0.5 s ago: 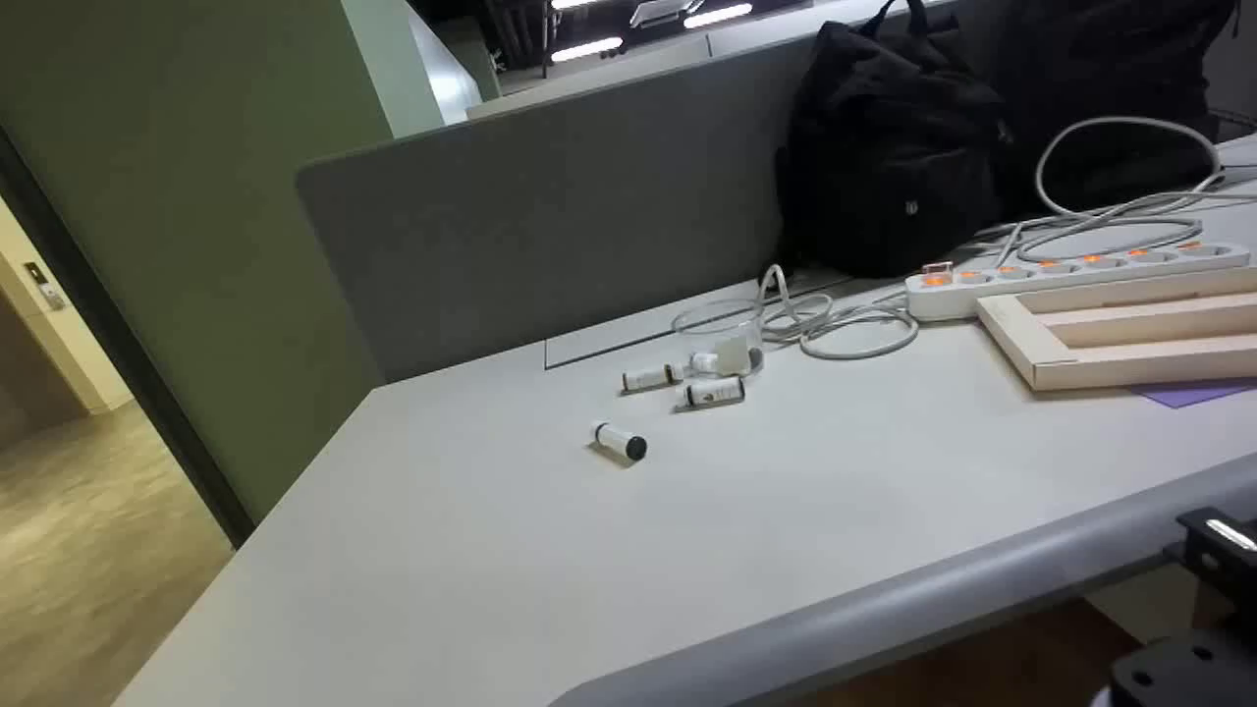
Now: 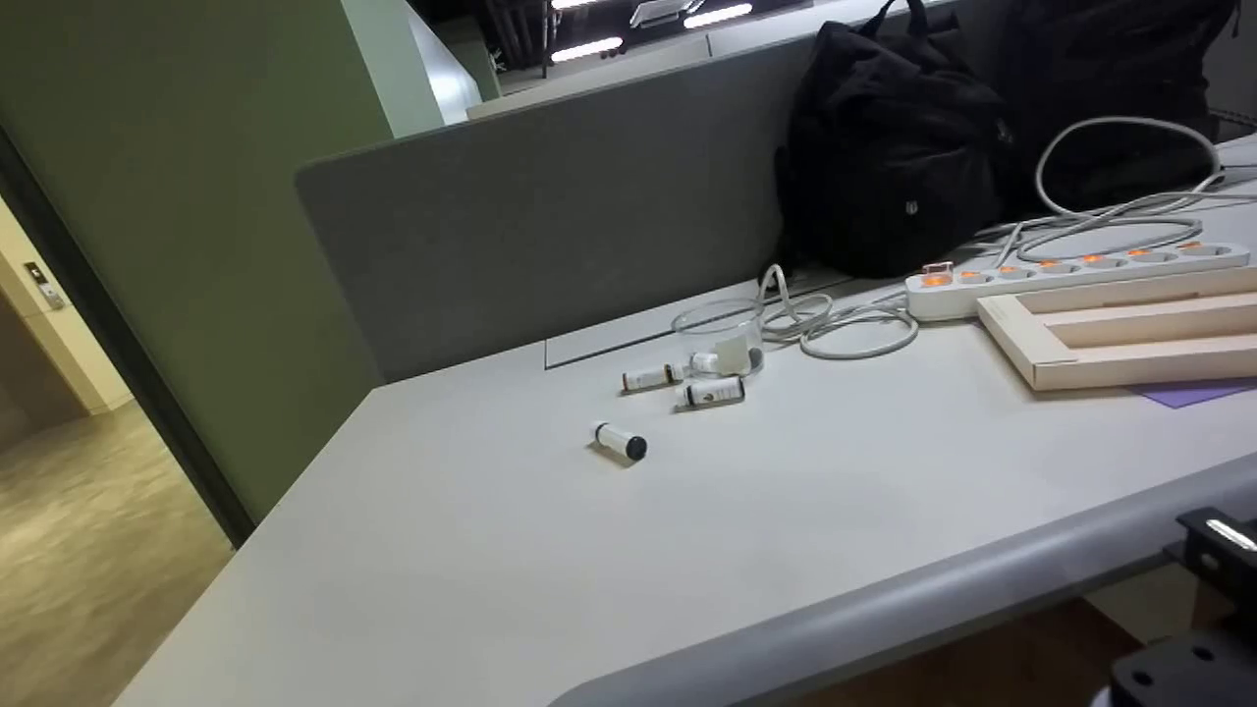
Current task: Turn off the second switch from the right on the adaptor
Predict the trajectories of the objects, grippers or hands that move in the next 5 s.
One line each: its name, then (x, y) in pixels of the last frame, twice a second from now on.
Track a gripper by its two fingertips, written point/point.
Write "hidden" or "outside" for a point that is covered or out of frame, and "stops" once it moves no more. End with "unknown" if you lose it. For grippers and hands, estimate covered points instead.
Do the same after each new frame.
gripper: outside outside outside (1128, 42)/(1116, 44) (1123, 49)/(1122, 49) (1144, 88)/(1143, 88) (1137, 171)/(1136, 171) (1116, 235)/(1115, 235) (1138, 252)/(1137, 253) stops

